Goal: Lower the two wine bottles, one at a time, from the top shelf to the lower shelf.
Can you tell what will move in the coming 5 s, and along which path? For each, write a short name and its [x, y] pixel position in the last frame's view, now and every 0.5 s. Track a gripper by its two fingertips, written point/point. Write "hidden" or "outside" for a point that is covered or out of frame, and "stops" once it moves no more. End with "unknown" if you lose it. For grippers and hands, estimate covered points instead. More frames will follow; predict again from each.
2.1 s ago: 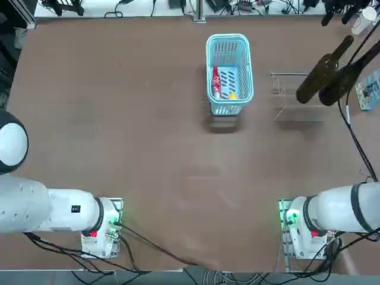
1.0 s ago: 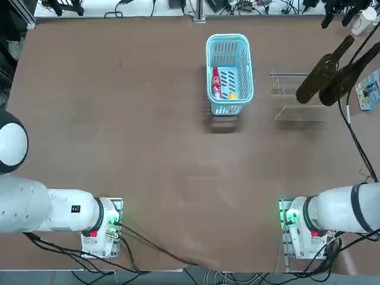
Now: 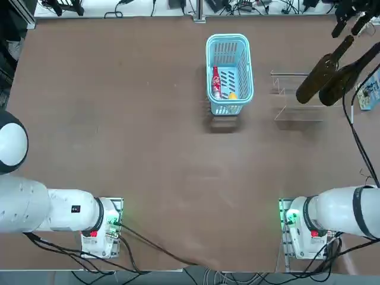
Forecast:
brown straight-sided wine bottle: [321, 73] [321, 73] [321, 73] [321, 73] [321, 73] [321, 73] [321, 73] [321, 73] [320, 68] [320, 62] [319, 57]
right gripper: [334, 36]/[354, 33] [334, 43]/[353, 40] [334, 48]/[351, 45] [334, 50]/[350, 48] [335, 51]/[349, 49] [336, 52]/[349, 50] [337, 53]/[349, 50] [337, 52]/[350, 49] [337, 47]/[349, 43] [337, 42]/[348, 38] [337, 36]/[346, 33]

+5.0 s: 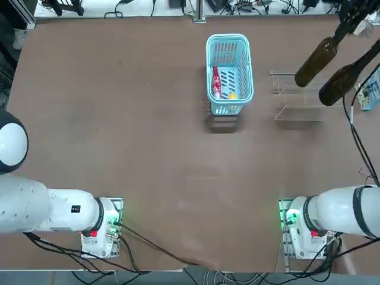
brown straight-sided wine bottle: [319, 57] [311, 45] [304, 43] [300, 49] [298, 54] stops
right gripper: [337, 36]/[346, 33] [328, 23]/[337, 20] [318, 22]/[325, 19] [313, 27]/[320, 25] [311, 32]/[319, 30] [310, 34]/[320, 30] [312, 28]/[327, 21] [325, 20]/[342, 13] [350, 26]/[367, 19] [364, 41]/[378, 36] [369, 48]/[379, 47]

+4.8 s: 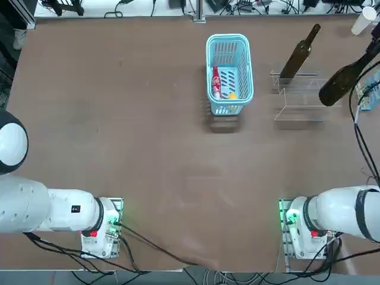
dark green tapered wine bottle: [346, 78] [346, 78] [346, 78] [346, 78] [346, 78] [345, 76] [345, 70] [342, 61] [335, 52] [329, 51] [325, 53]
right gripper: [369, 49]/[379, 46] [369, 48]/[379, 48] [368, 48]/[379, 49] [368, 48]/[379, 50] [369, 48]/[379, 52] [369, 46]/[378, 49] [369, 41]/[377, 44] [365, 31]/[372, 33] [355, 24]/[362, 25] [347, 23]/[354, 23] [342, 24]/[350, 25]

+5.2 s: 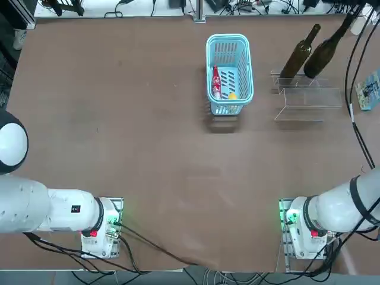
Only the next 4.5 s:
right gripper: [341, 26]/[348, 26] [340, 27]/[347, 27] [338, 29]/[346, 29] [338, 31]/[347, 29] [340, 27]/[354, 21] [347, 16]/[365, 12] [346, 8]/[364, 6] [335, 9]/[356, 7] [330, 13]/[352, 10] [331, 15]/[353, 12]

